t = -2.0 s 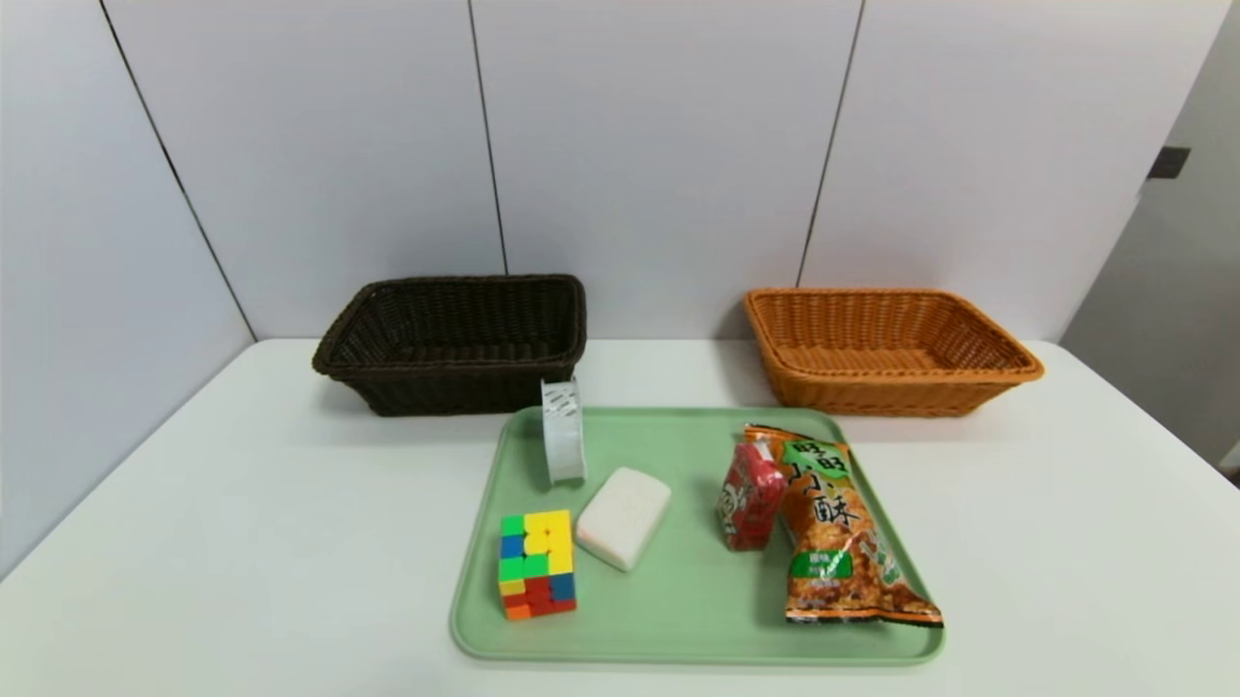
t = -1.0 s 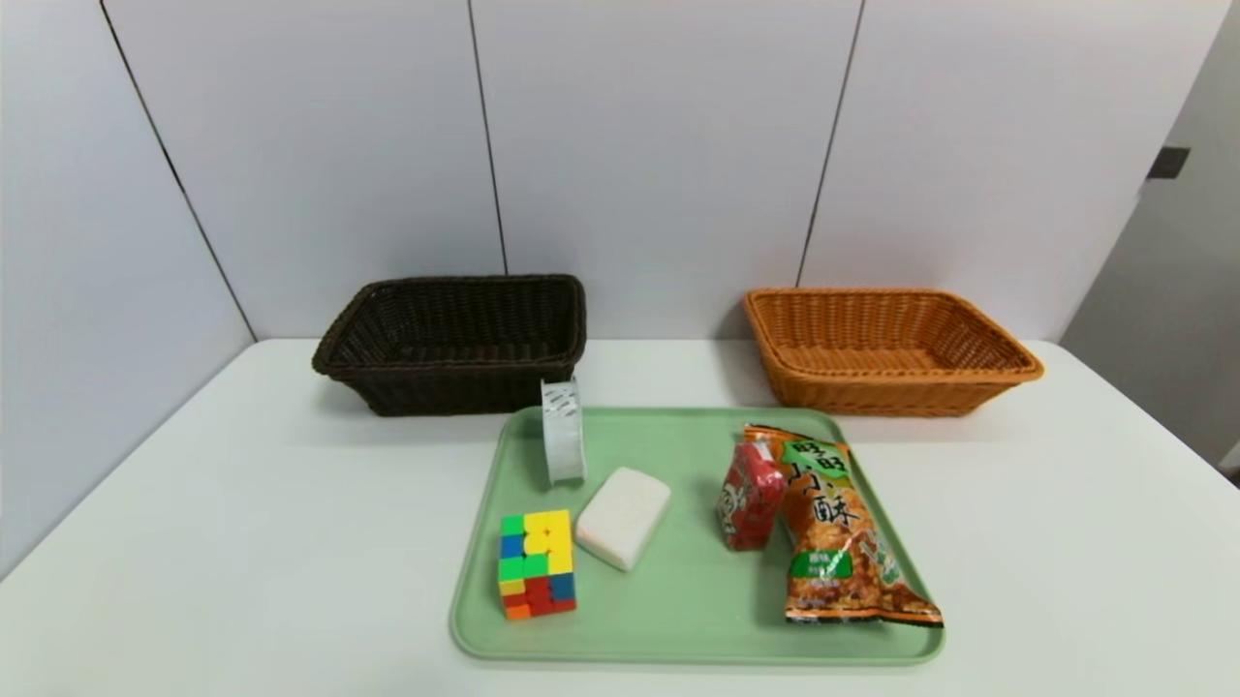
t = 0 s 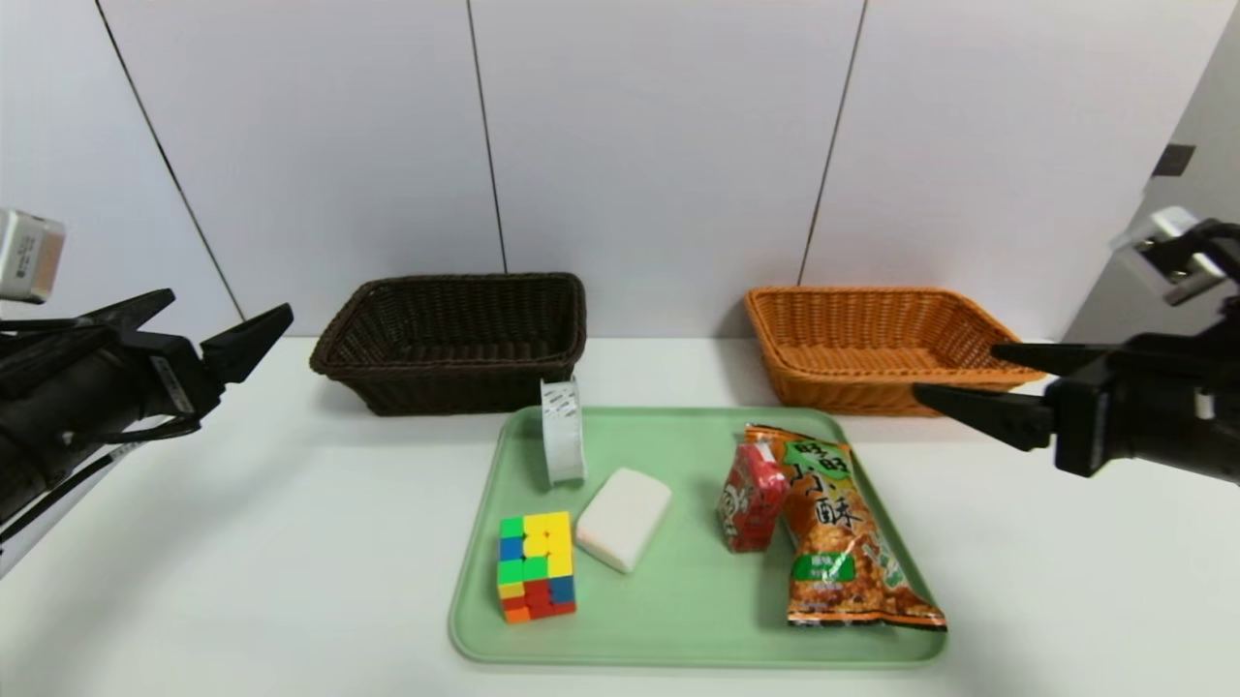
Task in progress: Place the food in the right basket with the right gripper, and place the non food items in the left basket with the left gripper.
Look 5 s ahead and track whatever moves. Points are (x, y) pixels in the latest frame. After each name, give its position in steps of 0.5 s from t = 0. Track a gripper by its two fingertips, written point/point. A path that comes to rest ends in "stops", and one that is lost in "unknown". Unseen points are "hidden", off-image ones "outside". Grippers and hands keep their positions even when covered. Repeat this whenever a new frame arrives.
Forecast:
orange snack bag: (839, 532) (839, 532) (839, 532) (848, 534) (854, 523) (863, 472) (913, 315) (954, 234) (941, 247) (925, 275) (922, 283)
robot's left gripper: (179, 305)/(286, 315) (230, 300)/(326, 307) (233, 304)/(329, 309) stops
robot's right gripper: (924, 396)/(996, 357) (808, 460)/(873, 430) (790, 497)/(855, 467) (789, 520)/(855, 489) (804, 516)/(840, 499) (823, 464)/(838, 458) (885, 293)/(902, 290) (936, 217)/(953, 215) (922, 250)/(938, 248) (909, 270)/(938, 266) (901, 268)/(958, 259)

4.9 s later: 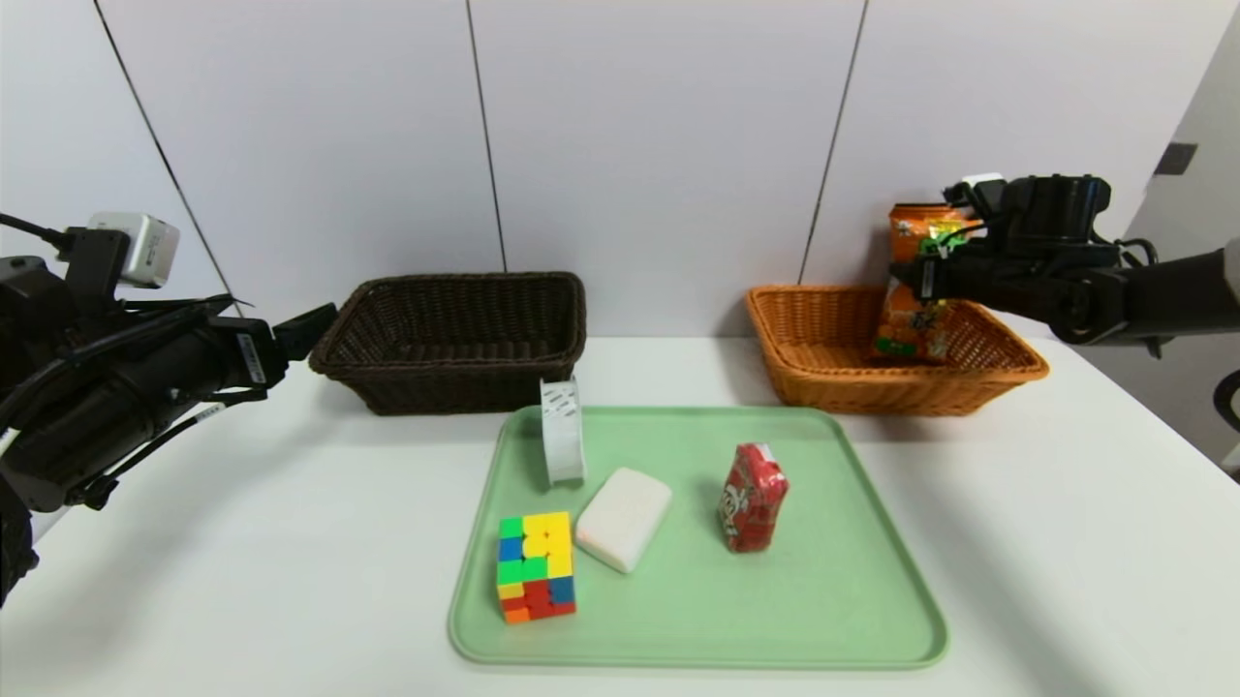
robot's left gripper: (237, 308)/(332, 312) (229, 304)/(324, 308) (231, 308)/(325, 311) (236, 316)/(330, 320) (235, 321)/(329, 326) (233, 326)/(328, 331) (233, 335)/(327, 339) stops
robot's right gripper: (900, 269)/(954, 262) (934, 253)/(1011, 239) (859, 306)/(940, 269) (843, 475)/(919, 418) (798, 534)/(873, 473) (747, 521)/(819, 466) (716, 515)/(787, 466) (714, 512)/(784, 465) (716, 510)/(786, 464) (721, 502)/(782, 463) (745, 485)/(759, 476)

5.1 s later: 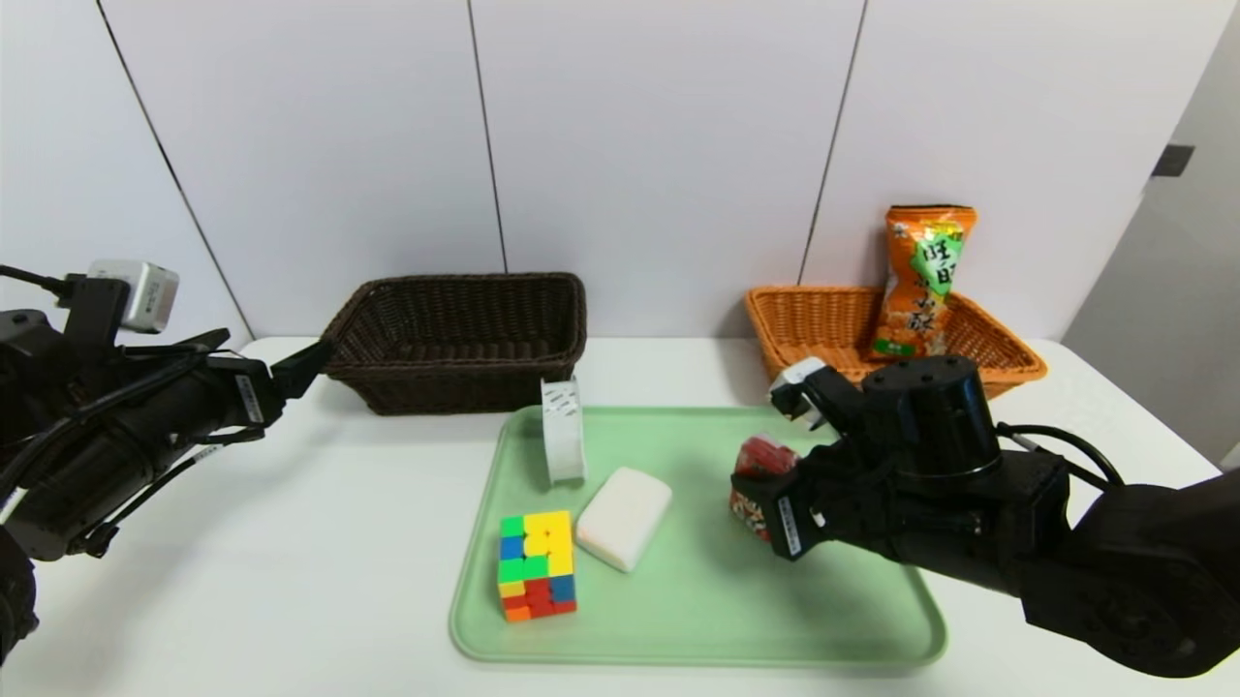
red drink carton: (765, 490) (778, 388) (818, 348) (860, 312) (868, 319) (863, 328) (861, 334) (860, 335) (860, 335) hidden hidden
robot's right gripper: (744, 483)/(758, 473) (753, 396)/(768, 388) (872, 238)/(889, 234) (875, 278)/(890, 275) (853, 315)/(868, 312) (850, 311)/(865, 308) (844, 318)/(869, 313) (834, 315)/(889, 305) (841, 304)/(911, 289) (804, 278)/(886, 252) (696, 381)/(776, 323)

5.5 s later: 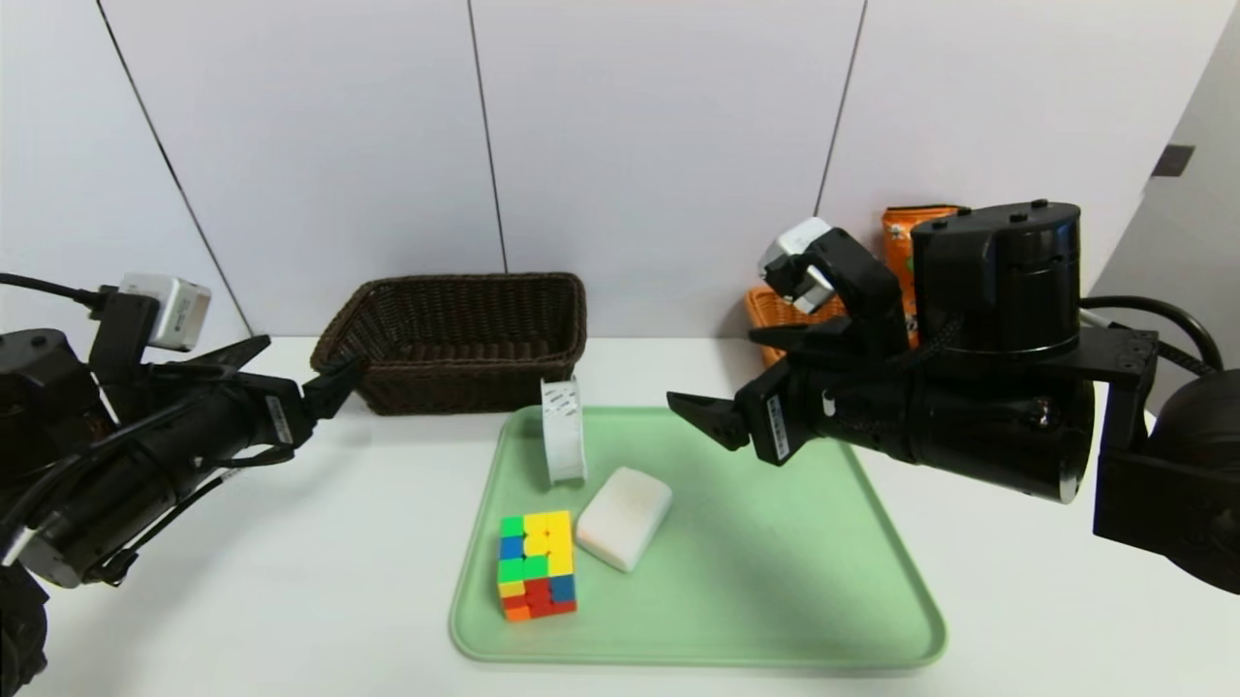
robot's left gripper: (270, 348)/(361, 360) (335, 375)/(423, 409) (421, 448)/(499, 522) (437, 482)/(505, 583) (464, 502)/(530, 603) (493, 521)/(556, 613) (503, 544)/(564, 630) (497, 525)/(560, 600) (501, 513)/(564, 585) (511, 514)/(573, 588) (521, 514)/(583, 589)
robot's right gripper: (679, 400)/(757, 339) (694, 418)/(771, 357) (738, 433)/(816, 375) (753, 441)/(831, 384) (754, 446)/(832, 389) (756, 456)/(833, 398) (753, 460)/(829, 400) (756, 473)/(830, 410) (758, 480)/(832, 415) (759, 488)/(833, 422) (758, 490)/(832, 426)

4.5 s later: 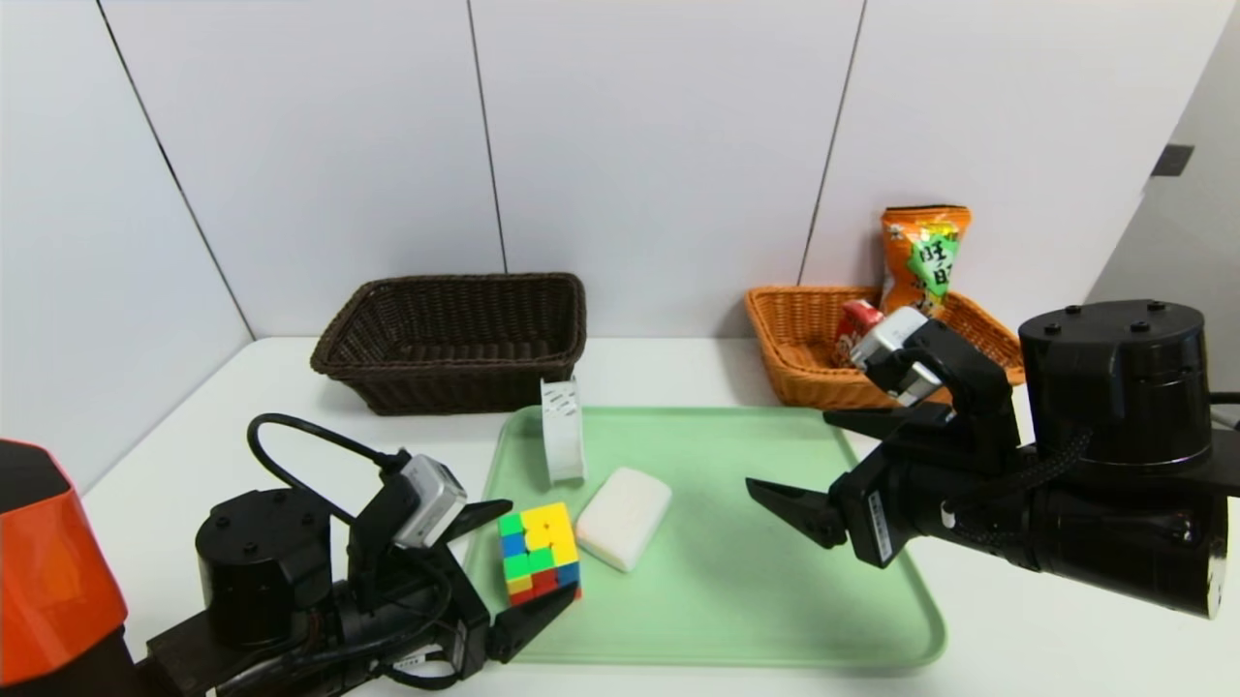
Rubik's cube: (541, 558) (541, 558) (541, 558) (539, 554) (535, 547) (512, 474) (455, 349) (410, 278) (401, 281) (399, 303) (419, 357)
robot's left gripper: (510, 514)/(572, 588) (520, 515)/(582, 589) (525, 512)/(587, 585) (536, 529)/(571, 571) (534, 519)/(569, 560) (521, 476)/(559, 515) (449, 315)/(492, 335) (378, 241)/(421, 251) (382, 261)/(422, 268) (385, 276)/(424, 283) (373, 278)/(429, 287)
robot's right gripper: (759, 488)/(833, 422) (758, 490)/(832, 426) (758, 491)/(832, 426) (758, 490)/(832, 426) (759, 492)/(833, 427) (760, 491)/(834, 427) (764, 500)/(838, 435) (771, 492)/(845, 428) (776, 480)/(852, 420) (782, 480)/(859, 420) (789, 478)/(866, 418)

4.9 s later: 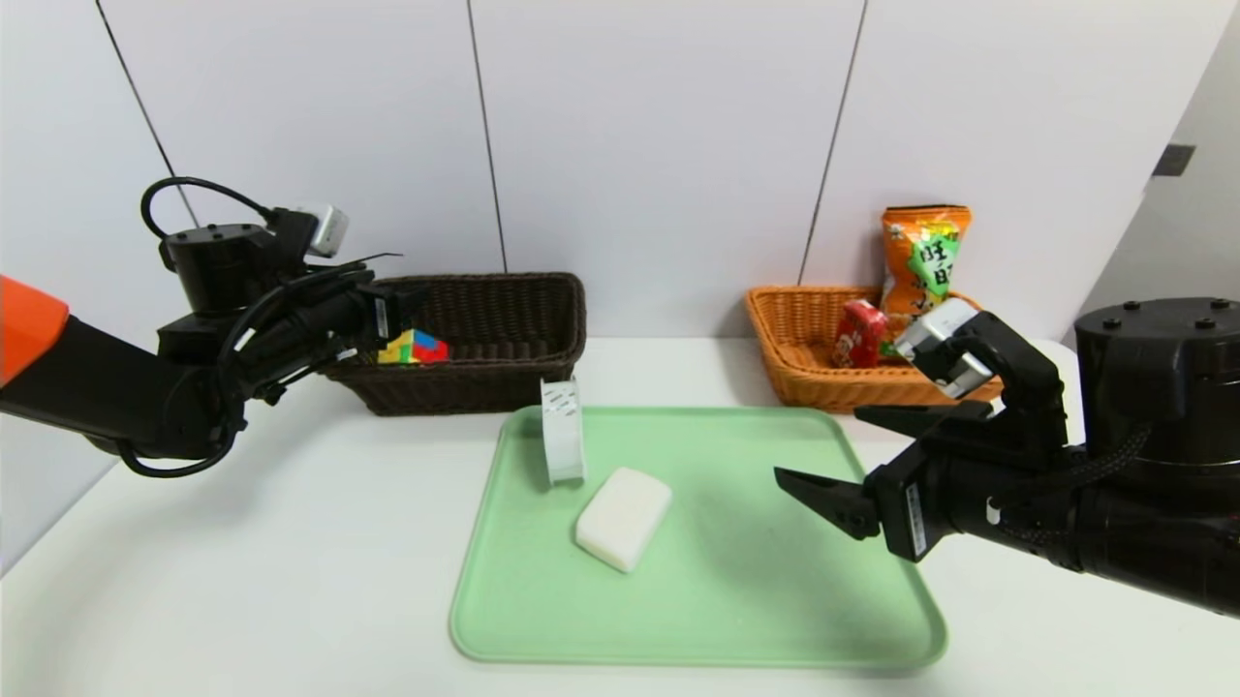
Rubik's cube: (413, 356) (436, 358) (438, 358) (438, 358) (438, 358) (438, 358) hidden hidden hidden hidden hidden
robot's left gripper: (376, 280)/(427, 289) (358, 251)/(424, 263) (402, 302)/(478, 321) (441, 371)/(533, 399) (450, 321)/(548, 356) (470, 315)/(577, 337) (513, 368)/(613, 395) (525, 402)/(617, 429) (505, 409)/(592, 432) (516, 398)/(602, 418) (522, 398)/(607, 418)
robot's right gripper: (787, 478)/(864, 418) (793, 480)/(870, 420) (801, 480)/(878, 421) (803, 489)/(879, 429) (803, 491)/(879, 431) (807, 449)/(888, 396) (837, 421)/(921, 380) (838, 418)/(922, 382) (824, 424)/(905, 387) (816, 434)/(896, 396) (812, 436)/(891, 399)

